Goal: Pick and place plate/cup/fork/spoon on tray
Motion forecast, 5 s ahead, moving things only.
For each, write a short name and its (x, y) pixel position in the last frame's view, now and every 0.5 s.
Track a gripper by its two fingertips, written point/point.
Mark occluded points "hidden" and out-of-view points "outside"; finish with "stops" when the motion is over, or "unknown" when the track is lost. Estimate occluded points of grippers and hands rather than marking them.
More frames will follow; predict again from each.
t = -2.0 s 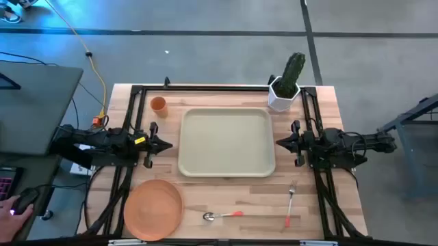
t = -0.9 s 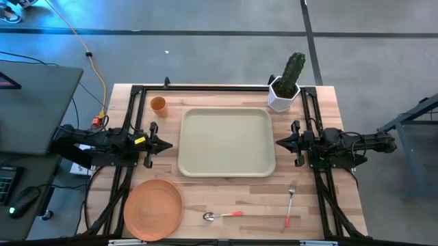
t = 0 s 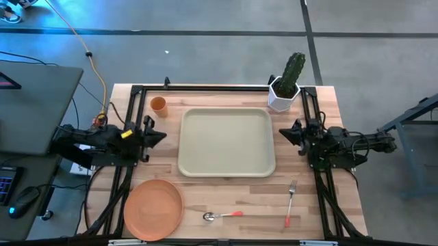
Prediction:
orange plate: (154, 210) (154, 210) (154, 210) (154, 210) (154, 210) (154, 210) (154, 210) (154, 210) (154, 210) (157, 206) (193, 175)
robot's left gripper: (166, 134)/(166, 135) (159, 129)/(159, 130) (164, 131)/(164, 131) (178, 143)/(177, 143) (177, 162)/(177, 165) (182, 158)/(184, 165) (177, 165)/(178, 172) (170, 173)/(170, 181) (160, 173)/(161, 181) (159, 177)/(160, 178) (175, 176)/(175, 176)
robot's right gripper: (279, 131)/(279, 130) (282, 119)/(282, 119) (277, 122)/(277, 122) (276, 127)/(275, 125) (267, 138)/(267, 137) (254, 134)/(255, 130) (239, 133)/(243, 128) (234, 154)/(238, 147) (240, 154)/(244, 147) (248, 144)/(254, 137) (279, 120)/(285, 116)

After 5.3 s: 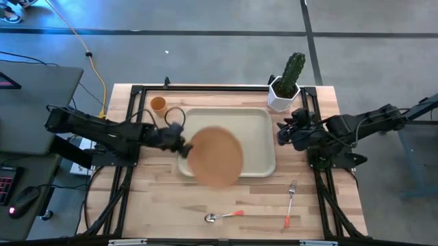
orange plate: (215, 156) (226, 139) (231, 140) stops
robot's left gripper: (193, 145)/(193, 145) (202, 131)/(202, 131) (209, 133)/(209, 133) (208, 131)/(211, 132) (203, 120)/(205, 121) (191, 119)/(192, 120) (194, 118)/(197, 121) (193, 116)/(198, 121) (175, 92)/(182, 95) (181, 77)/(186, 82) (185, 81)/(188, 87)
robot's right gripper: (278, 124)/(284, 121) (284, 133)/(289, 131) (288, 141)/(293, 139) (283, 152)/(288, 150) (263, 158)/(267, 155) (256, 155)/(259, 152) (269, 162)/(270, 162) (276, 177)/(276, 177) (252, 155)/(253, 155) (248, 134)/(250, 133) (237, 131)/(237, 129)

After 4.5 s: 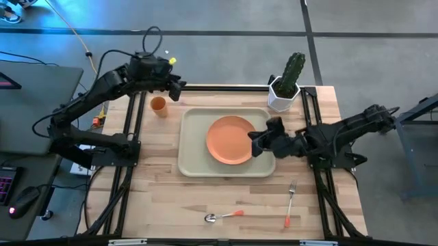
orange cup: (159, 107) (159, 107) (159, 107) (159, 107) (159, 107) (159, 107) (159, 107) (159, 106) (169, 101) (185, 107) (193, 118)
robot's left gripper: (181, 77)/(186, 82) (185, 81)/(188, 87) (174, 69)/(179, 74) (174, 82)/(180, 85) (145, 91)/(153, 91) (146, 99)/(154, 99) (144, 100)/(151, 100) (149, 105)/(153, 104) (160, 103)/(160, 103) (180, 100)/(180, 100) (187, 114)/(187, 114)
robot's right gripper: (248, 134)/(250, 133) (237, 131)/(237, 129) (238, 133)/(238, 133) (254, 126)/(254, 126) (260, 119)/(262, 118) (260, 122)/(262, 121) (261, 125)/(263, 123) (261, 126)/(264, 124) (261, 125)/(264, 124) (262, 123)/(265, 122) (265, 131)/(269, 131)

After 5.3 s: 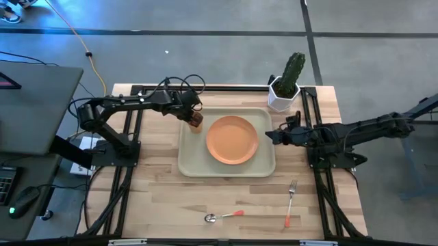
fork with orange handle: (290, 204) (290, 204) (290, 204) (290, 204) (290, 204) hidden hidden hidden (283, 189) (276, 178) (265, 158)
robot's left gripper: (189, 116)/(190, 116) (189, 115)/(191, 116) (188, 104)/(192, 106) (190, 100)/(193, 104) (191, 123)/(193, 128) (195, 152)/(197, 157) (203, 178)/(206, 183) (205, 171)/(207, 175) (209, 159)/(212, 163) (206, 141)/(208, 145) (207, 124)/(209, 129)
robot's right gripper: (266, 133)/(269, 133) (267, 132)/(270, 132) (270, 138)/(274, 138) (263, 153)/(266, 153) (279, 180)/(283, 178) (289, 187)/(296, 186) (288, 202)/(295, 200) (291, 203)/(291, 203) (290, 191)/(290, 191) (271, 159)/(271, 159) (258, 135)/(258, 135)

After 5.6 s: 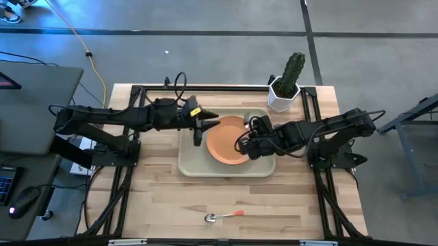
fork with orange handle: (250, 135) (249, 132) (254, 132) (265, 133) (268, 137) (266, 139) stops
robot's left gripper: (219, 116)/(220, 122) (228, 112)/(229, 117) (237, 115)/(238, 120) (235, 111)/(236, 116) (228, 104)/(230, 109) (226, 107)/(228, 112) (212, 131)/(214, 136) (226, 173)/(227, 179) (231, 212)/(230, 218) (226, 214)/(227, 220) (220, 213)/(220, 219)
robot's right gripper: (250, 135)/(250, 135) (247, 129)/(247, 129) (246, 129)/(246, 129) (268, 126)/(268, 126) (265, 134)/(265, 134) (264, 137)/(266, 137) (256, 134)/(262, 133) (253, 155)/(257, 152) (261, 184)/(264, 180) (265, 194)/(268, 190) (266, 194)/(269, 189)

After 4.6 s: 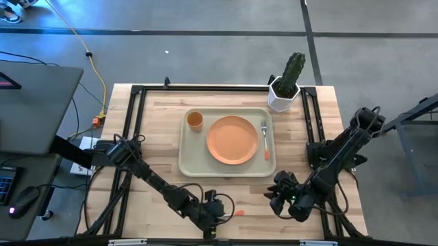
spoon with orange handle: (224, 216) (224, 216) (224, 210) (227, 205) (232, 203) (237, 194) (240, 183) (248, 168) (260, 151) (266, 141) (263, 139)
robot's left gripper: (225, 215)/(225, 220) (219, 212)/(219, 218) (217, 212)/(217, 212) (222, 204)/(222, 204) (228, 202)/(228, 202) (231, 191)/(231, 191) (233, 185)/(233, 185) (232, 171)/(233, 177) (214, 163)/(217, 170) (198, 137)/(200, 143) (191, 120)/(193, 125)
robot's right gripper: (265, 195)/(268, 190) (266, 194)/(269, 189) (263, 191)/(266, 186) (257, 194)/(260, 189) (243, 204)/(244, 198) (237, 196)/(237, 192) (237, 189)/(237, 189) (241, 171)/(241, 171) (262, 146)/(262, 146) (265, 142)/(265, 142) (260, 141)/(260, 141)

